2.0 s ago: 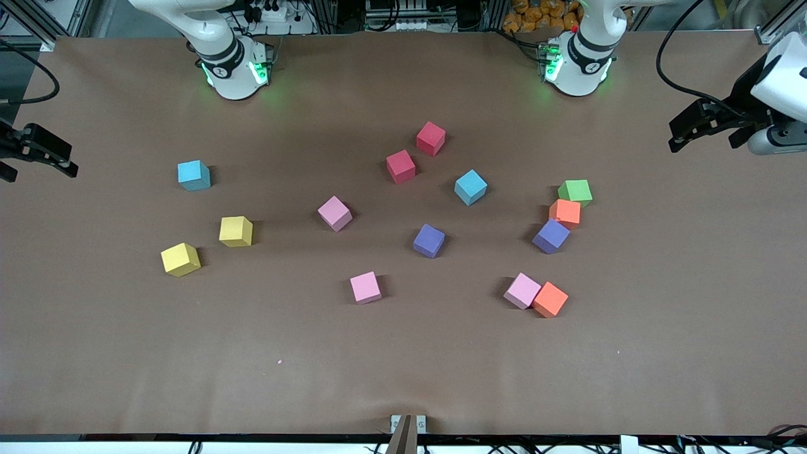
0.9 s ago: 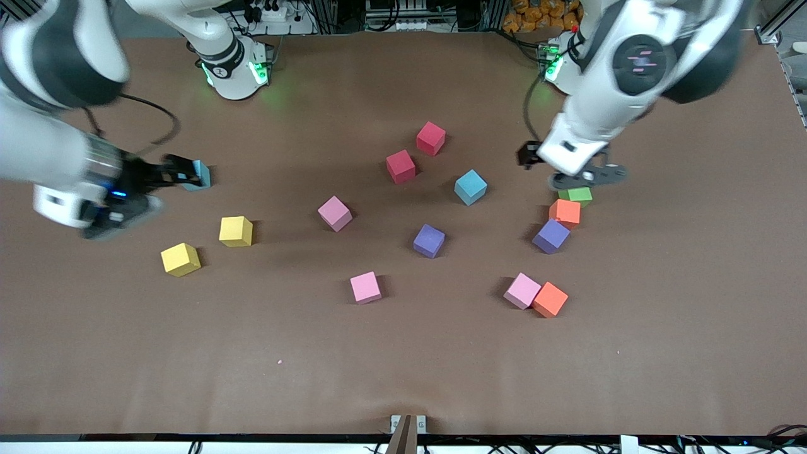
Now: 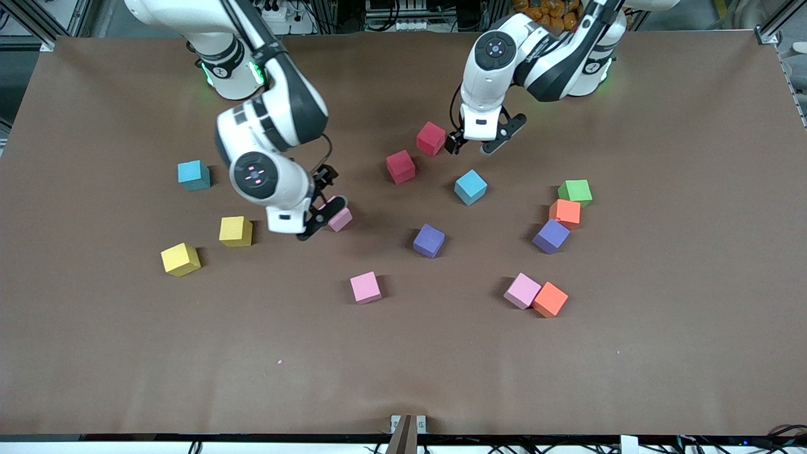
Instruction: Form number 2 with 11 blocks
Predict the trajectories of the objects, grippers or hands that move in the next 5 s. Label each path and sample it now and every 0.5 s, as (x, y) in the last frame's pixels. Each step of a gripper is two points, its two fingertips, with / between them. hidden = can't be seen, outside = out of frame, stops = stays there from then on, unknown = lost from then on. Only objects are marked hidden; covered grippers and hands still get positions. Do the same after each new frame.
red cube: (431, 139) (431, 139) (431, 139) (431, 139) (431, 139) (431, 139) (431, 139) (431, 140) (431, 142) (452, 152) (480, 164)
robot's left gripper: (456, 152)/(480, 131) (444, 147)/(464, 125) (439, 147)/(458, 124) (442, 157)/(459, 132) (430, 151)/(446, 127) (429, 151)/(444, 126) (427, 149)/(443, 124) (427, 145)/(439, 127) (427, 145)/(437, 130) (447, 156)/(455, 141) (478, 168)/(488, 153)
robot's right gripper: (301, 207)/(328, 183) (350, 172)/(375, 150) (361, 163)/(387, 143) (337, 178)/(365, 161) (324, 196)/(350, 176) (317, 205)/(343, 184) (318, 204)/(344, 183) (318, 204)/(344, 183) (331, 196)/(355, 175) (345, 187)/(370, 166) (380, 166)/(406, 148)

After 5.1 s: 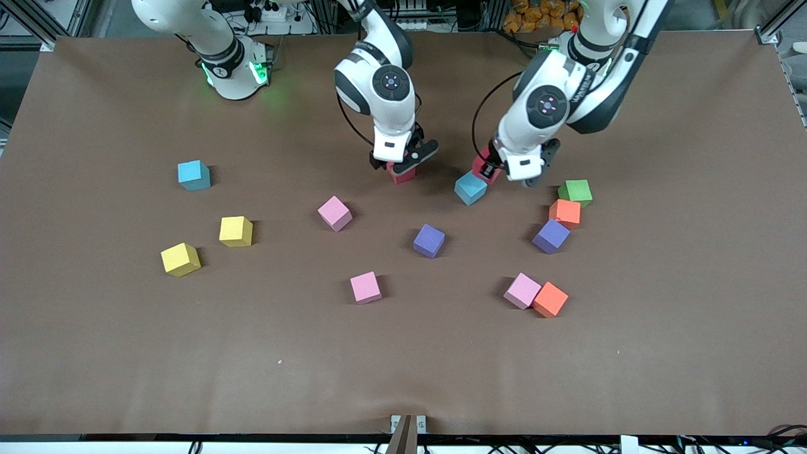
red cube: (487, 166) (499, 174) (492, 166) (471, 148) (452, 134) (425, 128) (415, 132) (407, 137) stops
red cube: (401, 166) (401, 166) (400, 166) (387, 165) (359, 163) (346, 171) (333, 187) (323, 199) stops
robot's left gripper: (484, 171)/(494, 155) (501, 180)/(511, 164) (491, 172)/(499, 155) (475, 157)/(479, 138) (456, 143)/(458, 124) (422, 135)/(425, 117) (407, 138)/(410, 120) (408, 144)/(409, 127) (408, 147)/(407, 130) stops
robot's right gripper: (384, 166)/(411, 149) (390, 174)/(416, 158) (393, 173)/(411, 162) (380, 172)/(398, 163) (350, 171)/(365, 159) (337, 177)/(348, 162) (324, 194)/(331, 176) (313, 205)/(320, 186) stops

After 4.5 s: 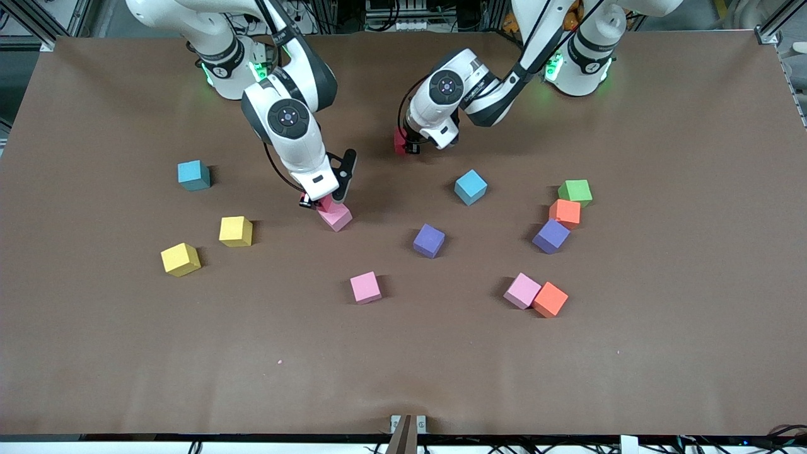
red cube: (324, 198) (325, 197) (326, 195) (336, 185) (347, 175) (362, 161) (370, 151) (376, 147) (380, 145) stops
robot's left gripper: (406, 147)/(406, 130) (406, 151)/(406, 127) (403, 154)/(404, 124) (431, 180)/(434, 150) (461, 208)/(472, 179) (457, 201)/(472, 174) (457, 199)/(473, 173) (460, 200)/(479, 176) (462, 201)/(482, 177) (464, 201)/(484, 177) (460, 195)/(486, 176)
robot's right gripper: (317, 204)/(323, 185) (318, 203)/(323, 185) (320, 202)/(326, 183) (331, 195)/(335, 176) (348, 181)/(352, 163) (367, 162)/(370, 145) (371, 158)/(374, 142) (378, 151)/(379, 135) (380, 152)/(382, 136) (385, 148)/(386, 132) (387, 146)/(388, 130)

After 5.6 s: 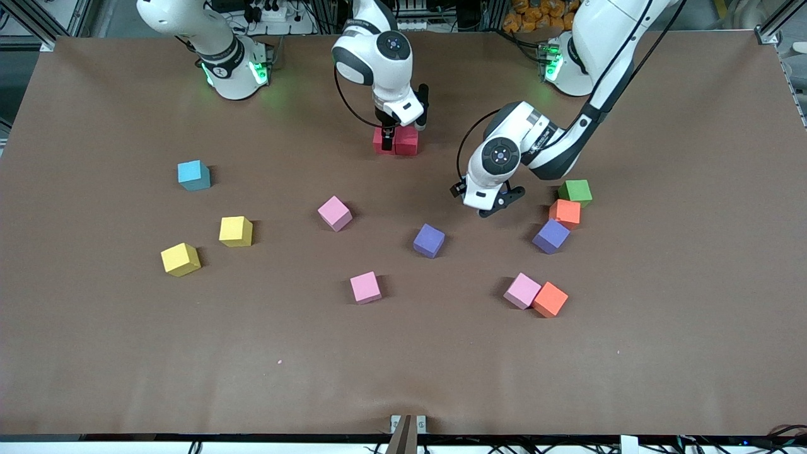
light blue cube: (474, 188) (479, 190) (469, 182) (452, 167) (440, 156) (435, 151) (432, 144) stops
pink cube: (334, 213) (334, 213) (334, 213) (334, 213) (334, 213) (334, 213) (334, 213) (334, 213) (338, 213) (347, 212) (354, 207)
robot's left gripper: (461, 190)/(488, 174) (466, 190)/(483, 179) (465, 189)/(475, 174) (444, 169)/(450, 153) (435, 162)/(437, 145) (432, 160)/(430, 143) (429, 152)/(426, 135) (426, 148)/(423, 132) (425, 148)/(422, 131) (425, 154)/(422, 125) (421, 149)/(419, 120)
robot's right gripper: (387, 148)/(389, 125) (386, 149)/(389, 123) (360, 164)/(370, 136) (314, 206)/(333, 178) (318, 218)/(339, 193) (316, 227)/(339, 203) (321, 228)/(344, 205) (323, 226)/(342, 208) (329, 223)/(344, 210) (336, 218)/(352, 206) (346, 209)/(363, 200)

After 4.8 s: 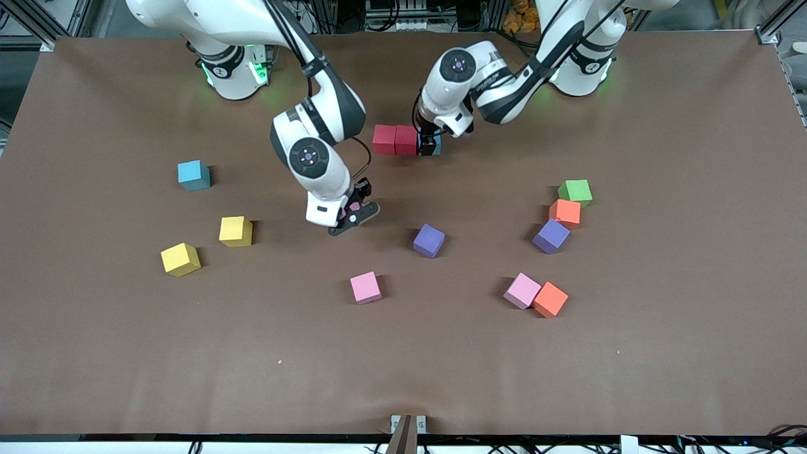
pink cube: (352, 208) (358, 204) (383, 191) (406, 179) (424, 169) (428, 165) stops
robot's left gripper: (422, 151)/(419, 122) (431, 161)/(436, 132) (468, 205)/(479, 175) (509, 254)/(524, 224) (509, 263)/(526, 233) (478, 266)/(497, 237) (449, 260)/(464, 230) (428, 258)/(444, 230) (426, 257)/(442, 229) (421, 253)/(437, 226) (422, 248)/(436, 234)
robot's right gripper: (343, 212)/(359, 202) (350, 207)/(368, 200) (377, 195)/(396, 190) (407, 179)/(425, 176) (416, 172)/(434, 170) (419, 166)/(437, 164) (421, 162)/(439, 160) (418, 162)/(442, 159) (415, 161)/(446, 158) (389, 177)/(422, 173) (345, 218)/(379, 211)

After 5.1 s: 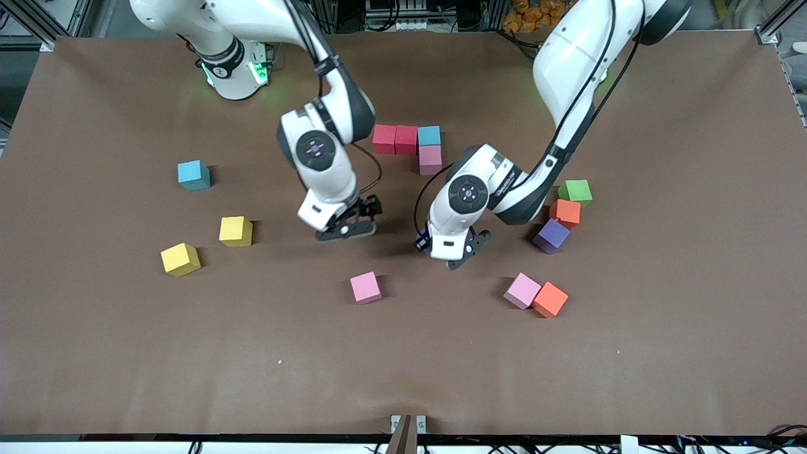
purple cube: (434, 238) (436, 208) (436, 196) (437, 192) (436, 189) (432, 186) stops
pink cube: (366, 288) (366, 288) (366, 288) (366, 288) (366, 288) (366, 288) (366, 288) (366, 288) (366, 287) (376, 258) (392, 224)
robot's left gripper: (424, 244)/(438, 231) (425, 200)/(443, 195) (426, 185)/(444, 182) (426, 186)/(445, 184) (423, 188)/(442, 187) (420, 185)/(439, 184) (414, 186)/(445, 183) (426, 197)/(458, 191) (466, 233)/(500, 221) (505, 274)/(537, 258) (514, 306)/(543, 288)
robot's right gripper: (335, 226)/(370, 219) (314, 259)/(349, 252) (331, 277)/(365, 271) (344, 282)/(378, 274) (349, 286)/(382, 277) (349, 288)/(381, 278) (348, 288)/(381, 278) (353, 288)/(376, 280) (354, 289)/(374, 280) (365, 262)/(381, 250) (379, 225)/(391, 210)

